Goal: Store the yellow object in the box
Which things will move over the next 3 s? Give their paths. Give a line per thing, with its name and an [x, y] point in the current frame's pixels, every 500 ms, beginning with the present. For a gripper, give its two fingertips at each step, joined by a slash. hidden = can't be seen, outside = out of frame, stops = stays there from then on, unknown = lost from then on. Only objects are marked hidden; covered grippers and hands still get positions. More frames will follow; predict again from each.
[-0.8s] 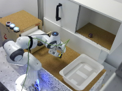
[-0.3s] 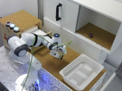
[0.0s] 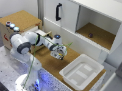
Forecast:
small yellow object: [60, 55] [60, 55] [61, 54] [62, 51] [67, 53] [73, 60] [79, 66]
gripper: [63, 55]/[57, 53] [61, 55]/[58, 54] [61, 55]/[59, 54] [64, 50]/[61, 49] [67, 51]/[65, 50] [74, 60]/[72, 58] [81, 65]/[79, 64]

